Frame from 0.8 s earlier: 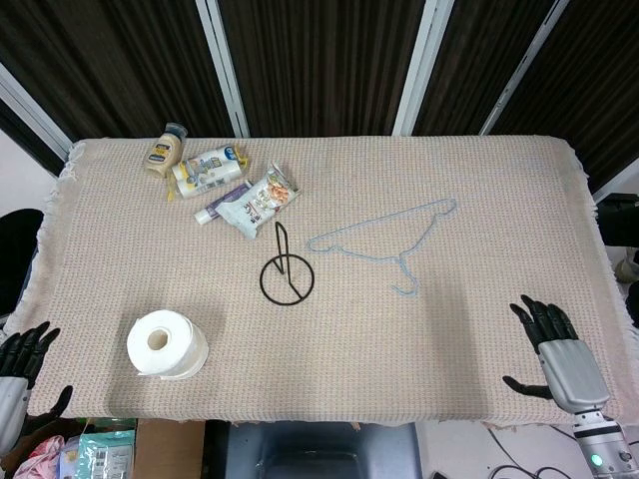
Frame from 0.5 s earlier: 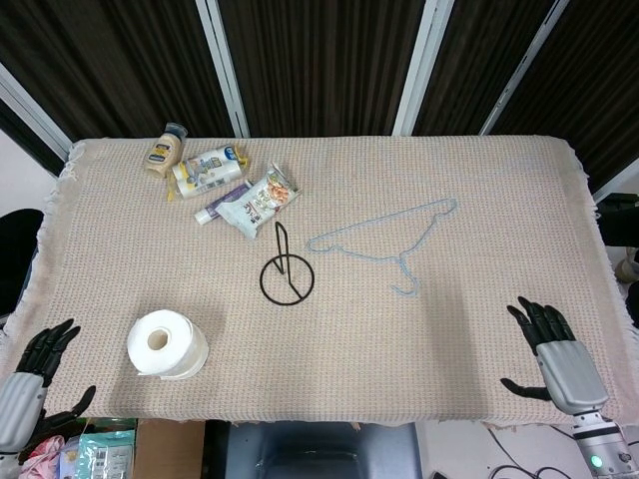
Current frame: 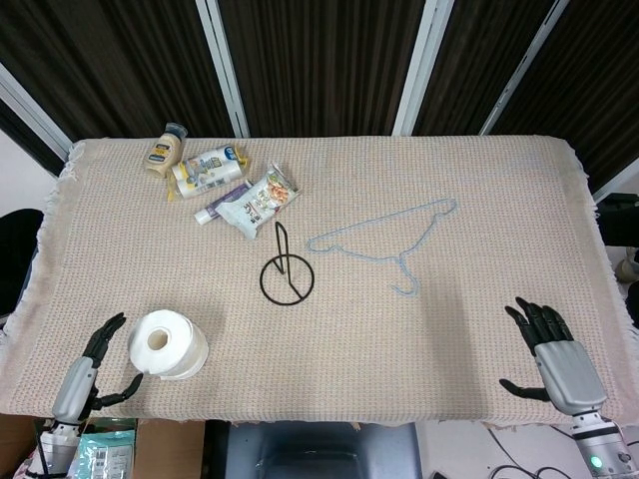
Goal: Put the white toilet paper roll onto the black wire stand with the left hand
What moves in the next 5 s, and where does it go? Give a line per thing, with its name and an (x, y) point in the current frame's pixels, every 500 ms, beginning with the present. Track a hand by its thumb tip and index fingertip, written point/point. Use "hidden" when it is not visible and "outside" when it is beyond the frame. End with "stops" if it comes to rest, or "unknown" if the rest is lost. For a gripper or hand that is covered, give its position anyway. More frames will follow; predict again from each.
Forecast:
white toilet paper roll: (168, 344) (168, 344) (172, 342) (172, 337) (162, 326) (131, 295) (147, 226) (215, 191) (250, 195) (270, 205) (278, 211)
left robot hand: (141, 375)/(125, 318) (157, 376)/(144, 319) (174, 369)/(160, 313) (177, 356)/(160, 303) (166, 342)/(150, 295) (136, 319)/(110, 266) (149, 257)/(123, 188) (218, 214)/(200, 148) (253, 215)/(240, 152) (273, 226)/(262, 163) (284, 232)/(273, 170)
right robot hand: (500, 381)/(506, 307) (499, 381)/(505, 308) (500, 382)/(505, 308) (500, 382)/(506, 308) (501, 382)/(508, 308) (503, 382)/(509, 308) (506, 381)/(512, 306) (511, 376)/(520, 301) (510, 377)/(520, 301) (513, 383)/(523, 306) (519, 388)/(530, 308)

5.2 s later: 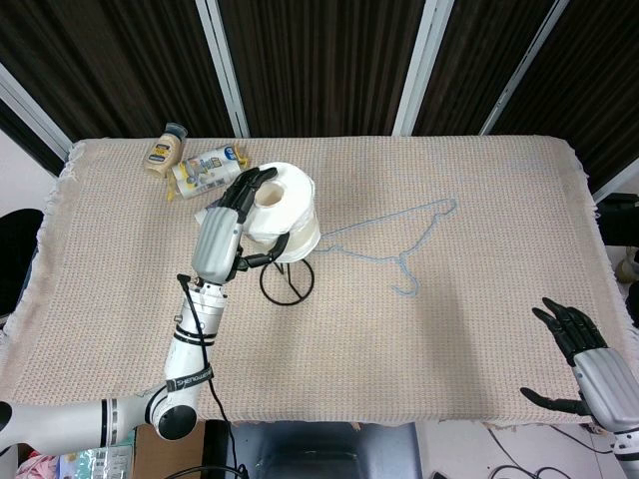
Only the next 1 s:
white toilet paper roll: (281, 213) (278, 223) (281, 267)
left robot hand: (287, 234)/(276, 172) (284, 242)/(273, 175) (277, 242)/(271, 180)

